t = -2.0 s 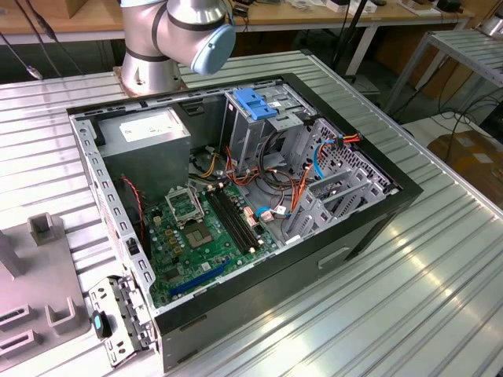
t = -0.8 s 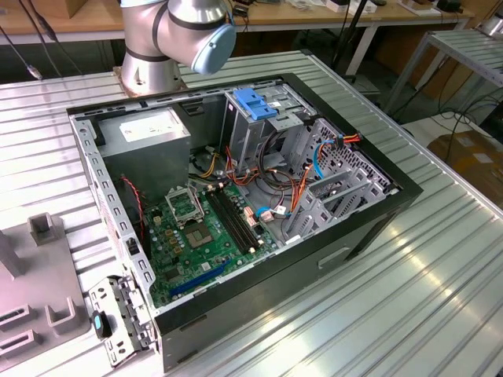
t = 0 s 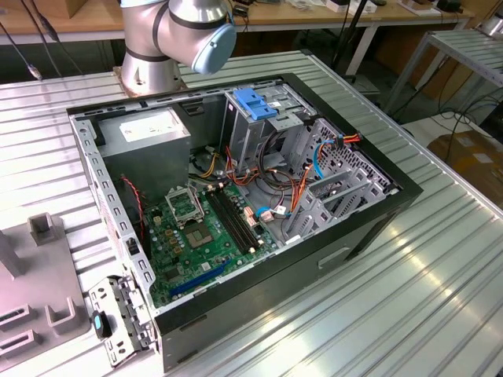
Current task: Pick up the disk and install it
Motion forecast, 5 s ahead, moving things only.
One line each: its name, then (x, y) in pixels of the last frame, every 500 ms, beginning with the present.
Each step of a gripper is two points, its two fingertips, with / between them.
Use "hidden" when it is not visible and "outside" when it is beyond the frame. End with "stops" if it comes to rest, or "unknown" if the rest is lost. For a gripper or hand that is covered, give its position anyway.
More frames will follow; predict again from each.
hard disk in blue caddy: hidden hidden hidden hidden hidden hidden hidden (0, 132) (1, 122) (2, 109) (4, 97)

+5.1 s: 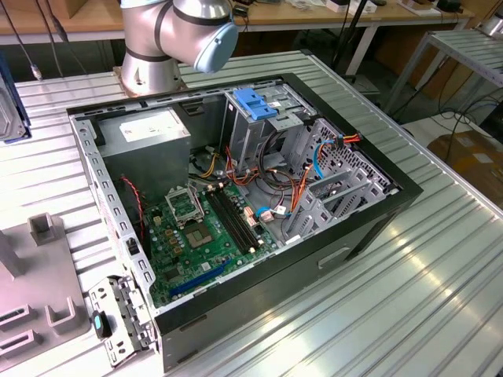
hard disk in blue caddy: (4, 94) (7, 87) (9, 81) (12, 74) (20, 69) (29, 67) (39, 66) (48, 65) (57, 64) (65, 63) (72, 63)
gripper: outside outside outside outside outside outside outside outside/(3, 49) (12, 33)/(17, 47) (26, 32)/(31, 46) (38, 31)/(43, 45)

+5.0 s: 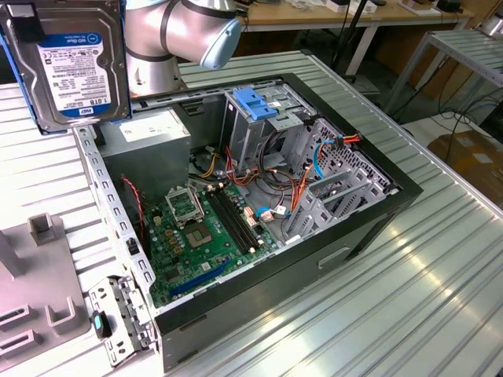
hard disk in blue caddy: (72, 63) (85, 62) (100, 61) (115, 59) (128, 59) (138, 58) (145, 58) (147, 58) (149, 58) stops
gripper: (38, 31)/(43, 45) (51, 30)/(57, 44) (67, 29)/(73, 43) (83, 29)/(90, 42) (100, 28)/(108, 40) (110, 27)/(118, 40) (119, 27)/(127, 39) (121, 27)/(129, 39) (121, 27)/(129, 39) stops

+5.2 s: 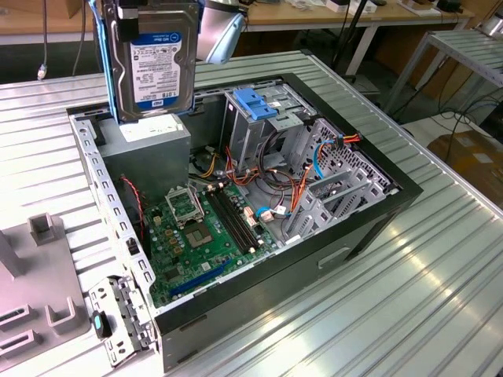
hard disk in blue caddy: (152, 60) (155, 64) (160, 69) (165, 77) (170, 81) (174, 82) (189, 81) (203, 80) (216, 80) (222, 86) (228, 91)
gripper: (124, 30)/(133, 42) (127, 32)/(135, 45) (131, 38)/(140, 50) (137, 45)/(146, 59) (142, 52)/(152, 66) (148, 52)/(157, 66) (162, 52)/(171, 65) (179, 50)/(189, 63) (193, 50)/(203, 62) (198, 51)/(209, 64) (207, 59)/(218, 72)

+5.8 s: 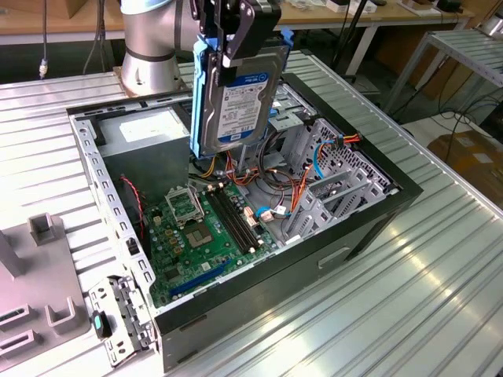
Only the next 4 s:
hard disk in blue caddy: (238, 99) (244, 105) (253, 109) (262, 109) (269, 112) (275, 118) (282, 124) (290, 133) (296, 140)
gripper: (217, 71)/(229, 85) (223, 78)/(235, 92) (234, 81)/(246, 95) (245, 80)/(258, 93) (249, 82)/(261, 95) (255, 88)/(268, 102) (265, 99)/(279, 114) (274, 109)/(288, 125) (281, 114)/(296, 130)

